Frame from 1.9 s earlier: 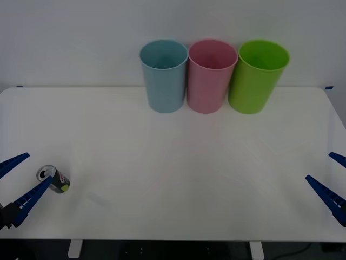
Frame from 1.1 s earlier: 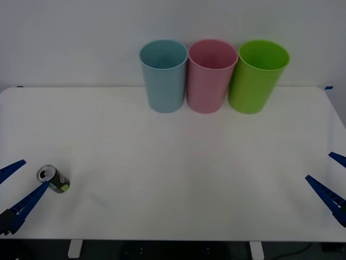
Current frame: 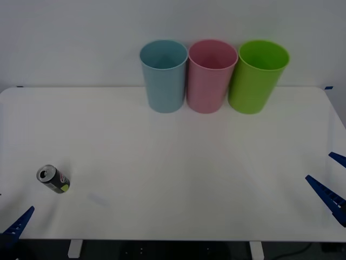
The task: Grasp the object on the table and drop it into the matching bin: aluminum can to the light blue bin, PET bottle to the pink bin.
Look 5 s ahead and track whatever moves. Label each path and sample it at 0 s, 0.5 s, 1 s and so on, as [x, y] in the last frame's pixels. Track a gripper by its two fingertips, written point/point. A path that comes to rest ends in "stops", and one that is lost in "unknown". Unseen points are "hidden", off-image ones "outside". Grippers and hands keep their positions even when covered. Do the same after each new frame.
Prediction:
black Pepsi can: [54, 179] [54, 179] [54, 179] [54, 179] [54, 179] [54, 179] [56, 179] [58, 177] [56, 167] [56, 148] [60, 127]
robot's left gripper: [31, 208]/outside [46, 207]/[17, 197] [57, 199]/[28, 191] [64, 190]/[36, 183] [72, 181]/[44, 174] [75, 177]/[48, 170] [72, 174]/[58, 170] [65, 171]/[64, 171] [64, 163]/[62, 163] [65, 143]/[63, 143] [70, 120]/[68, 120]

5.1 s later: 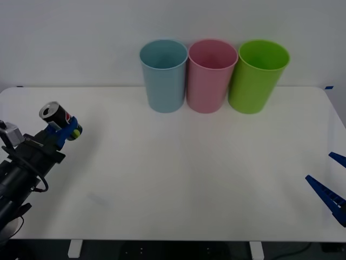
black Pepsi can: [61, 121] [77, 94] [93, 67] [110, 45] [129, 33] [143, 26] [147, 21] [153, 20] [156, 22] [158, 27] hidden
robot's left gripper: [71, 115]/[69, 115] [84, 88]/[82, 87] [101, 59]/[99, 59] [118, 39]/[116, 39] [138, 29]/[136, 29] [150, 24]/[148, 24] [152, 16]/[150, 16] [157, 16]/[155, 16] [160, 17]/[157, 17] [173, 18]/[147, 15] [175, 18]/[143, 15]

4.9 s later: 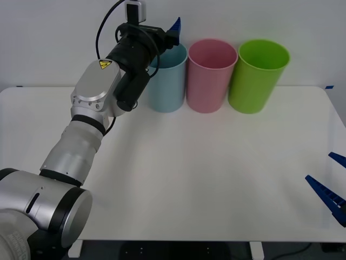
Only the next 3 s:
robot's left gripper: [176, 18]/[144, 15] [173, 18]/[142, 16] [163, 27]/[136, 25] [137, 41]/[112, 37] [103, 66]/[79, 59] [74, 95]/[51, 84] [48, 121]/[25, 104]

